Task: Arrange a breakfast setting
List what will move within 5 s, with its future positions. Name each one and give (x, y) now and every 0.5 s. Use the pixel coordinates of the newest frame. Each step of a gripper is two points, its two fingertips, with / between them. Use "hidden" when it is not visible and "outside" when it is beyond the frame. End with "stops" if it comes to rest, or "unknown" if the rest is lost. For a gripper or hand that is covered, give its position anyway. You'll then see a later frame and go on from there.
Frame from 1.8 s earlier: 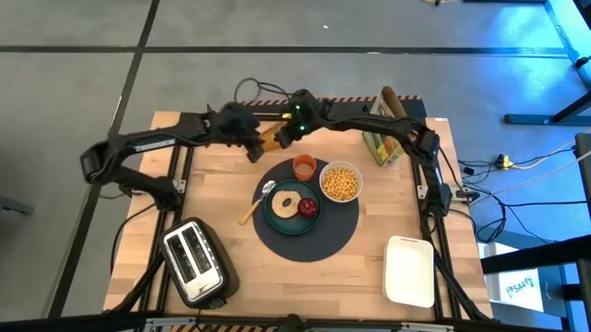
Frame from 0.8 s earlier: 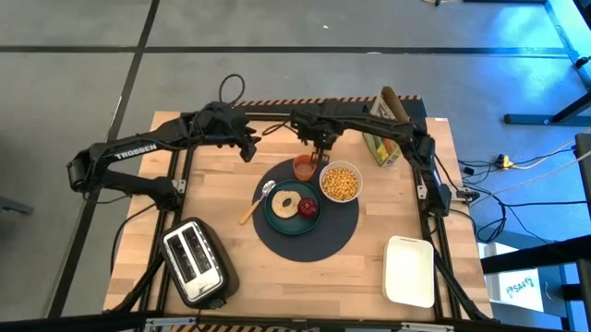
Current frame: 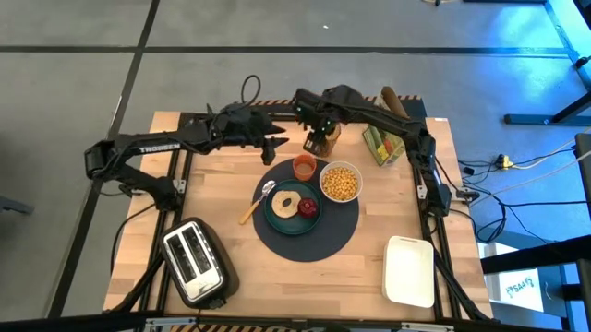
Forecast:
robot's left gripper: (285, 131)/(288, 140) (314, 122)/(316, 131) (319, 120)/(323, 127) (316, 121)/(318, 123) (318, 122)/(318, 122) (315, 117)/(317, 120) (257, 154)/(260, 158) (239, 198)/(241, 200) (241, 212)/(241, 212) (258, 228)/(258, 228) (254, 228)/(254, 228)
robot's right gripper: (316, 140)/(321, 130) (332, 126)/(340, 117) (335, 124)/(344, 117) (335, 123)/(344, 116) (335, 123)/(344, 116) (335, 123)/(344, 116) (344, 121)/(353, 114) (348, 132)/(357, 123) (355, 131)/(365, 122) stops

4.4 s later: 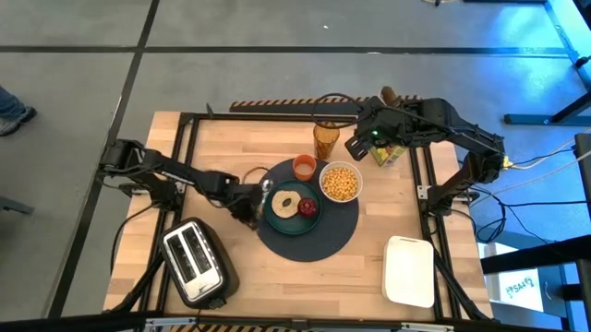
robot's left gripper: (249, 220)/(249, 220) (251, 232)/(251, 232) (263, 188)/(263, 188) (254, 189)/(254, 189) (233, 187)/(233, 187) (236, 198)/(236, 198) (237, 195)/(237, 195) stops
robot's right gripper: (356, 130)/(366, 122) (357, 131)/(367, 122) (351, 143)/(354, 136) (360, 174)/(360, 174) (366, 184)/(366, 184) stops

